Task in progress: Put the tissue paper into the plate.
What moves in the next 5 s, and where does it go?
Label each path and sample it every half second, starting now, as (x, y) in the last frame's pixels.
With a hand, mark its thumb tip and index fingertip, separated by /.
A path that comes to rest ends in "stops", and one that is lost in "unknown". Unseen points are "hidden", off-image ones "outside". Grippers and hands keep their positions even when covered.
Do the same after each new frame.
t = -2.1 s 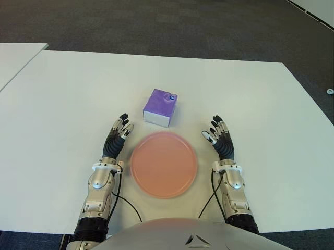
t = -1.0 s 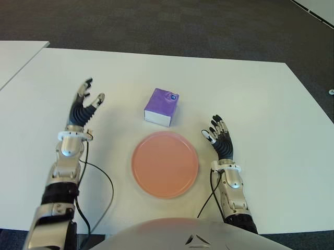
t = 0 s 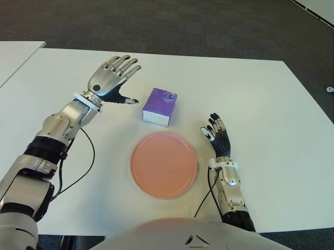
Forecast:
left robot hand: (137, 102)/(140, 67) (141, 116)/(152, 87) (143, 127)/(158, 101) (145, 128)/(161, 102) (149, 126)/(165, 99) (153, 124)/(169, 96) (156, 124)/(171, 97) (159, 125)/(173, 99) (159, 127)/(173, 101) (158, 128)/(171, 102) (157, 127)/(169, 102)
right robot hand: (201, 128)/(214, 114) (201, 128)/(213, 114) (200, 128)/(213, 113) (199, 128)/(212, 113) (199, 128)/(212, 113) (198, 128)/(211, 113) (198, 129)/(210, 113) stops

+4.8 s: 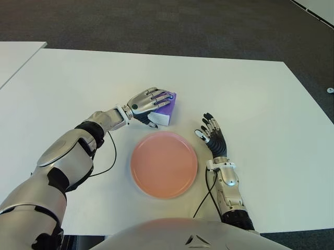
left robot hand: (157, 127)/(170, 102) (156, 126)/(168, 101) (156, 124)/(168, 100) (156, 122)/(169, 97) (157, 122)/(169, 98) (158, 123)/(167, 100) (159, 123)/(166, 102) (160, 123)/(166, 102) (160, 123)/(165, 102) (160, 123)/(164, 102) (158, 123)/(161, 101)
right robot hand: (196, 131)/(208, 114) (195, 131)/(207, 114) (196, 131)/(207, 114) (196, 132)/(206, 114) (196, 133)/(206, 115) (196, 135)/(206, 116) (196, 136)/(205, 118) (196, 139)/(205, 119) (195, 139)/(203, 120) stops

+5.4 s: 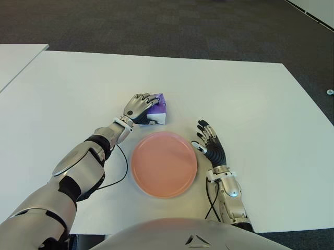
purple tissue pack: (153, 109) (153, 110) (152, 109) (150, 85) (166, 98) (167, 133) (167, 151) (166, 155) (165, 158) stops
left robot hand: (156, 122)/(159, 101) (156, 122)/(158, 101) (156, 121)/(157, 100) (157, 98)/(154, 72) (170, 116)/(174, 86) (169, 150)/(178, 120) (168, 169)/(180, 141) (167, 173)/(180, 147) (167, 179)/(183, 150) (169, 184)/(188, 151) (172, 184)/(189, 148)

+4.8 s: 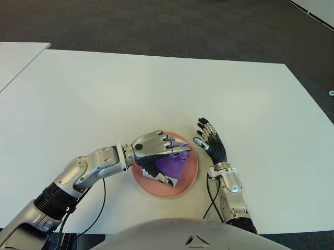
left robot hand: (173, 185)/(190, 149) (170, 181)/(188, 146) (156, 161)/(173, 129) (122, 116)/(141, 93) (89, 71)/(110, 57) (91, 90)/(101, 75) (103, 106)/(105, 91) (117, 115)/(111, 104) (125, 117)/(120, 106) (126, 119)/(122, 107) (125, 123)/(122, 110)
right robot hand: (194, 139)/(202, 118) (194, 138)/(202, 118) (195, 137)/(202, 117) (196, 137)/(204, 117) (197, 136)/(205, 117) (197, 135)/(205, 116) (197, 136)/(205, 116) (196, 136)/(206, 117) (195, 137)/(206, 117) (195, 137)/(208, 117) (198, 134)/(211, 116)

